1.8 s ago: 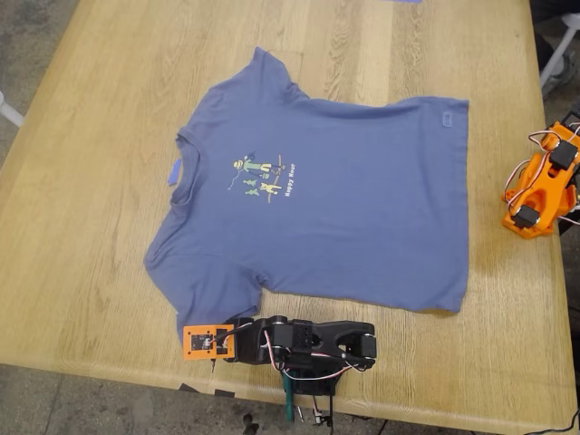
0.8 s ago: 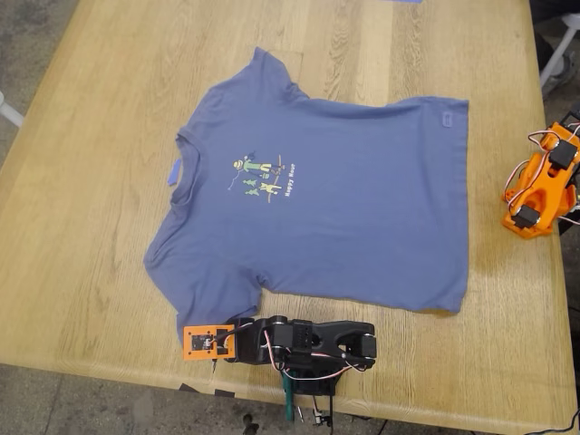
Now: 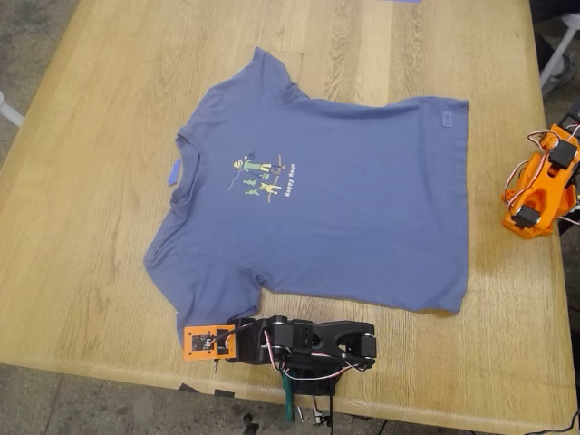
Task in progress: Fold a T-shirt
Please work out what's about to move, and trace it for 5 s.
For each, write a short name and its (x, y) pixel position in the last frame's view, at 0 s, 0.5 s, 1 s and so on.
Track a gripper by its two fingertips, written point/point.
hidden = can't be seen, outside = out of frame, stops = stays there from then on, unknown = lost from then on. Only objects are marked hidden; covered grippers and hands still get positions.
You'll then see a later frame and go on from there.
left gripper: (215, 357)/(215, 348) (211, 368)/(213, 339) (188, 312)/(202, 280) (172, 249)/(188, 226) (174, 223)/(192, 202) (170, 211)/(191, 192) (165, 217)/(184, 201) (174, 218)/(184, 208) (180, 217)/(188, 209) (186, 215)/(193, 208) (198, 204)/(205, 199)
right gripper: (553, 132)/(558, 129) (538, 116)/(545, 111) (502, 94)/(508, 88) (421, 98)/(425, 90) (371, 136)/(376, 121) (337, 165)/(343, 146) (324, 187)/(328, 168) (311, 210)/(313, 191) (305, 222)/(306, 203) (300, 227)/(300, 209) (303, 224)/(302, 209)

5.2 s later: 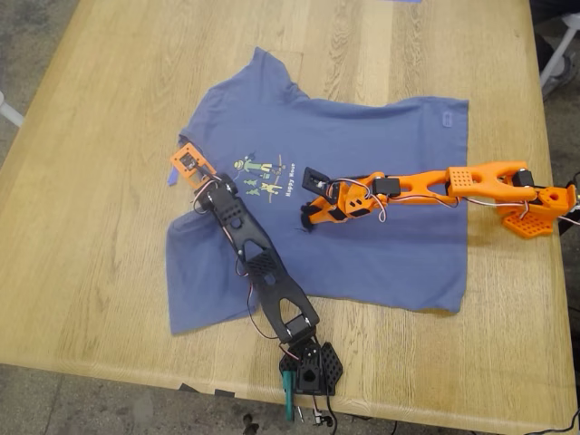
blue T-shirt: (313, 196) (314, 196) (316, 195) (319, 195) (322, 195) (330, 193) (353, 182) (369, 172) (370, 170) stops
left gripper: (205, 198)/(212, 194) (203, 199)/(210, 195) (202, 200)/(210, 195) (202, 201)/(209, 196) (201, 201)/(208, 197) (250, 181)/(258, 178) (323, 171)/(331, 171) (377, 173)/(385, 176) (390, 189)/(397, 193) (402, 205)/(409, 211) (382, 208)/(388, 213)
right gripper: (305, 223)/(304, 209) (314, 232)/(314, 211) (321, 229)/(321, 212) (328, 225)/(327, 213) (335, 222)/(333, 214) (332, 206)/(331, 198) (346, 168)/(343, 161) (357, 141)/(354, 134) stops

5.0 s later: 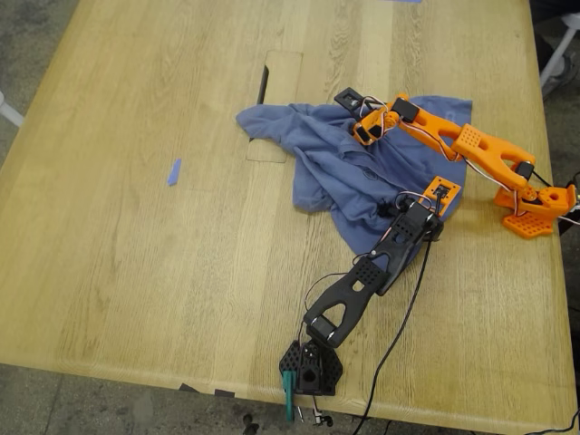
blue T-shirt: (371, 168) (371, 168) (370, 168) (366, 164) (355, 156) (344, 145) (330, 135) (323, 121) (337, 118) (381, 129) (424, 168)
left gripper: (382, 208)/(388, 213) (385, 210)/(391, 216) (385, 200)/(391, 205) (382, 193)/(389, 197) (367, 173)/(374, 175) (326, 152)/(335, 152) (291, 136)/(300, 133) (271, 129)/(280, 125) (277, 129)/(287, 123) (325, 134)/(333, 129) (413, 175)/(421, 176)
right gripper: (360, 141)/(356, 135) (360, 141)/(356, 135) (360, 141)/(356, 135) (359, 141)/(355, 135) (345, 125)/(344, 118) (352, 92)/(352, 84) (358, 59)/(360, 51) (379, 30)/(384, 21) (408, 20)/(414, 10) (454, 36)/(459, 24) (497, 76)/(499, 63)

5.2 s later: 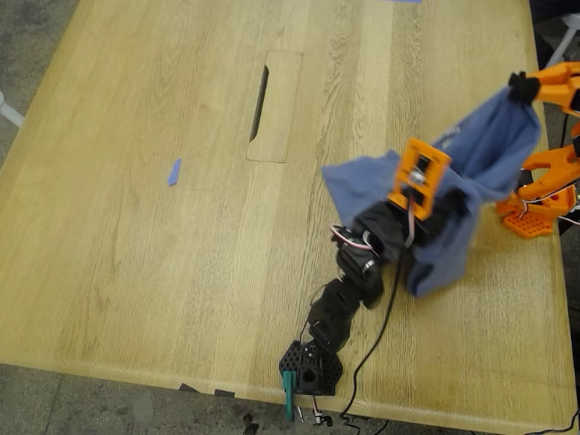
blue T-shirt: (440, 186) (455, 237) (428, 247) (404, 229) (372, 207) (353, 193) (345, 183) (336, 167) (341, 170) (346, 178) (353, 188)
left gripper: (452, 195)/(459, 199) (470, 205)/(477, 211) (386, 192)/(391, 198) (337, 176)/(344, 175) (292, 153)/(301, 150) (271, 145)/(280, 141) (262, 141)/(270, 137) (255, 132)/(263, 128) (267, 136)/(275, 131) (292, 155)/(300, 152) (319, 179)/(327, 179)
right gripper: (514, 93)/(514, 81) (487, 149)/(485, 137) (454, 157)/(452, 146) (409, 134)/(410, 124) (387, 113)/(390, 104) (377, 102)/(382, 94) (366, 91)/(371, 83) (357, 75)/(362, 66) (362, 74)/(368, 65) (380, 89)/(385, 80) (401, 109)/(404, 100)

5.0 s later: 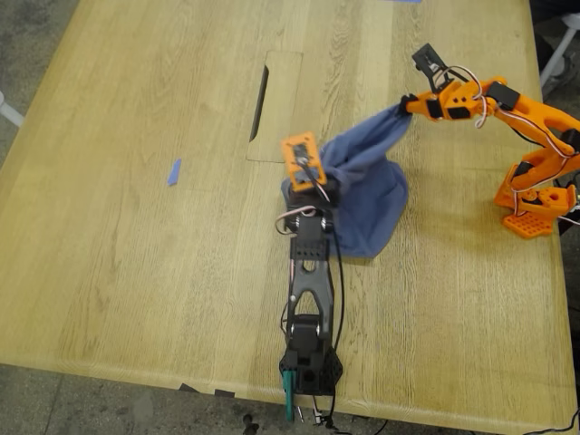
blue T-shirt: (353, 188) (356, 193) (363, 206) (366, 213) (367, 215) stops
left gripper: (319, 179)/(327, 179) (354, 217)/(362, 218) (377, 250)/(384, 253) (382, 267)/(389, 271) (382, 271)/(389, 275) (391, 271)/(399, 275) (397, 271)/(404, 277) (390, 258)/(397, 262) (384, 229)/(392, 232) (373, 216)/(381, 219) (354, 223)/(362, 225)
right gripper: (401, 109)/(404, 100) (427, 135)/(429, 126) (442, 167)/(442, 157) (443, 188)/(442, 178) (440, 190)/(440, 180) (445, 176)/(449, 163) (437, 170)/(438, 159) (424, 166)/(422, 156) (399, 177)/(397, 169) (392, 179)/(392, 170) (404, 167)/(404, 159)

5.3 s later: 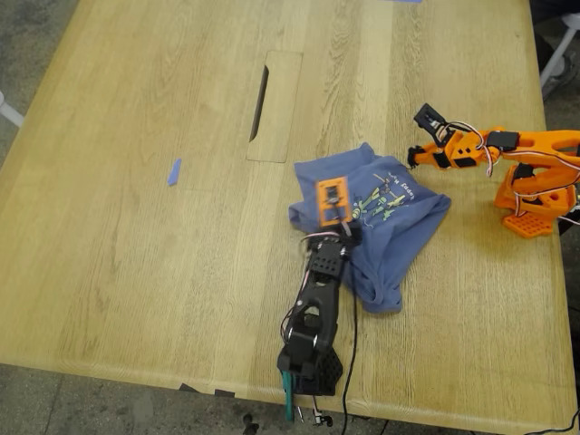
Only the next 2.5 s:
left gripper: (343, 227)/(351, 228) (364, 213)/(372, 215) (321, 230)/(330, 229) (257, 277)/(262, 271) (226, 325)/(227, 317) (232, 353)/(231, 345)
right gripper: (411, 160)/(411, 151) (395, 184)/(395, 176) (417, 163)/(418, 155) (492, 143)/(496, 137) (545, 139)/(550, 134) (552, 139)/(557, 134)

